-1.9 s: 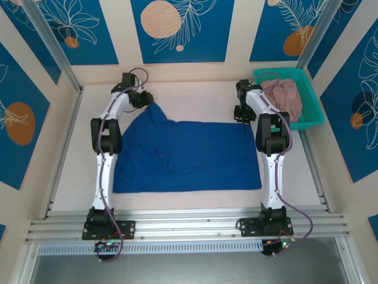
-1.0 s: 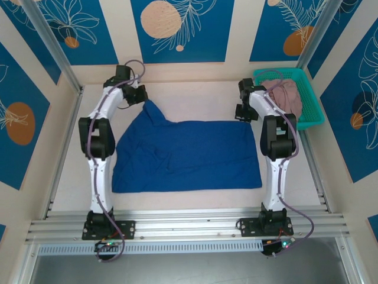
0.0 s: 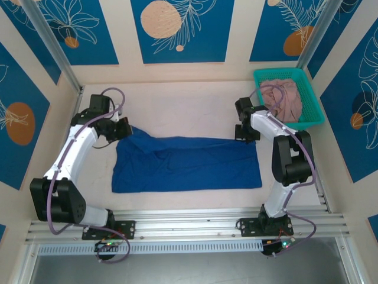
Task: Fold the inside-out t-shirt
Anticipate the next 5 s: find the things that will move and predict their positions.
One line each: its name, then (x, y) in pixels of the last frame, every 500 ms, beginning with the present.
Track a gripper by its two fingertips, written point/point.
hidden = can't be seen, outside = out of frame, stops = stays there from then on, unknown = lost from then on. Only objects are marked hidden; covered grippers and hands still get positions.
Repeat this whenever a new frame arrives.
robot's left gripper: (130, 133)/(130, 133) (129, 150)/(130, 150) (131, 165)/(131, 165) (133, 164)/(133, 164) (134, 163)/(134, 163) (133, 162)/(133, 162) (133, 161)/(133, 161) (133, 169)/(133, 169) (130, 173)/(135, 170) (127, 171)/(133, 167) (125, 171)/(131, 167)
robot's right gripper: (246, 139)/(247, 139) (250, 145)/(250, 145) (246, 152)/(253, 151) (169, 165)/(181, 154) (138, 174)/(148, 156) (140, 160)/(150, 146) (148, 160)/(156, 148) (160, 173)/(166, 162) (177, 182)/(178, 178) (156, 179)/(162, 170) (158, 180)/(163, 175)

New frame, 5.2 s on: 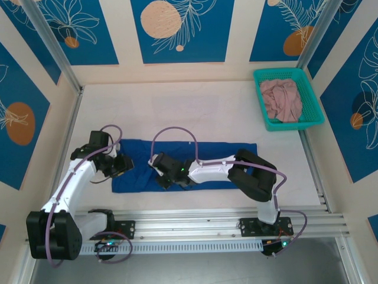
blue t-shirt: (185, 166) (185, 166) (185, 166) (185, 167) (185, 167) (185, 167) (186, 167) (187, 166) (188, 164) (179, 163) (155, 161)
robot's left gripper: (125, 171)/(131, 167) (124, 171)/(131, 167) (124, 170)/(131, 166) (138, 165)/(145, 160) (134, 174)/(141, 170) (109, 166)/(127, 158) (118, 166)/(137, 161) (135, 165)/(147, 164) (143, 161)/(143, 161) (130, 153)/(130, 153) (100, 145)/(100, 145)
robot's right gripper: (160, 178)/(161, 176) (164, 176)/(165, 175) (171, 187)/(177, 180) (165, 165)/(172, 161) (169, 162)/(173, 161) (169, 156)/(179, 153) (175, 157)/(185, 154) (173, 157)/(183, 154) (174, 157)/(184, 155) (189, 144)/(200, 142) (201, 145)/(212, 145)

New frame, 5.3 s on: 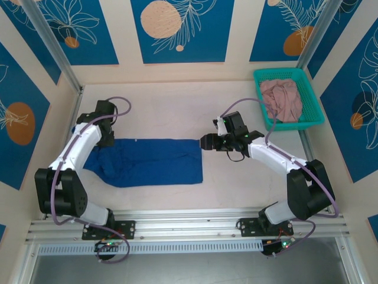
blue t-shirt: (141, 160) (148, 161) (158, 162) (161, 161) (164, 160) (171, 157) (178, 152) (180, 155) stops
robot's left gripper: (99, 143)/(99, 143) (110, 143)/(111, 143) (137, 144)/(137, 144) (185, 146)/(200, 150) (142, 166)/(159, 162) (178, 164)/(190, 164) (178, 154)/(191, 158) (152, 158)/(166, 156) (167, 169)/(181, 172) (161, 122)/(175, 124) (177, 125)/(186, 127)
robot's right gripper: (202, 143)/(213, 144) (193, 152)/(199, 152) (192, 154)/(198, 154) (211, 141)/(220, 143) (174, 136)/(186, 136) (189, 131)/(195, 132) (201, 141)/(212, 142) (201, 161)/(206, 161) (193, 132)/(201, 131) (211, 144)/(223, 146) (207, 144)/(217, 146)

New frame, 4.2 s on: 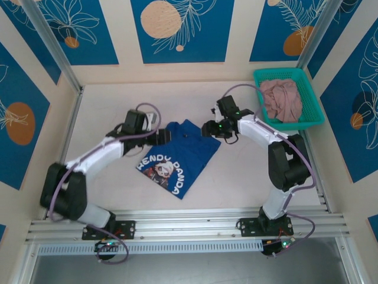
blue t-shirt: (179, 157) (179, 156) (179, 155) (178, 154) (182, 138) (179, 129) (177, 136) (176, 156) (172, 153) (161, 143) (145, 133)
robot's left gripper: (155, 138)/(169, 137) (168, 123)/(179, 124) (181, 127)/(187, 129) (180, 124)/(180, 124) (172, 111)/(172, 111) (162, 74)/(162, 74) (158, 146)/(159, 146) (153, 150)/(154, 150) (138, 148)/(155, 145) (155, 160)/(159, 158) (121, 130)/(122, 130)
robot's right gripper: (204, 134)/(215, 134) (209, 145)/(220, 148) (206, 142)/(214, 144) (208, 133)/(209, 133) (204, 111)/(205, 111) (203, 75)/(204, 75) (201, 142)/(202, 142) (191, 138)/(192, 138) (193, 130)/(204, 129) (196, 135)/(207, 134) (196, 131)/(206, 130)

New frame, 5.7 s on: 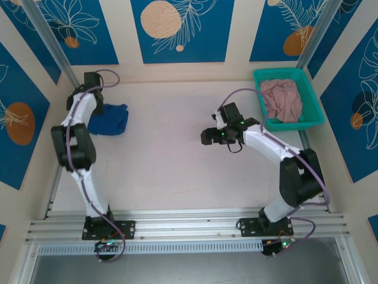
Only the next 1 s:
robot's left gripper: (73, 108)/(94, 111) (90, 155)/(112, 150) (104, 141)/(125, 139)
robot's right gripper: (204, 139)/(220, 138) (238, 139)/(259, 139) (242, 131)/(261, 131)

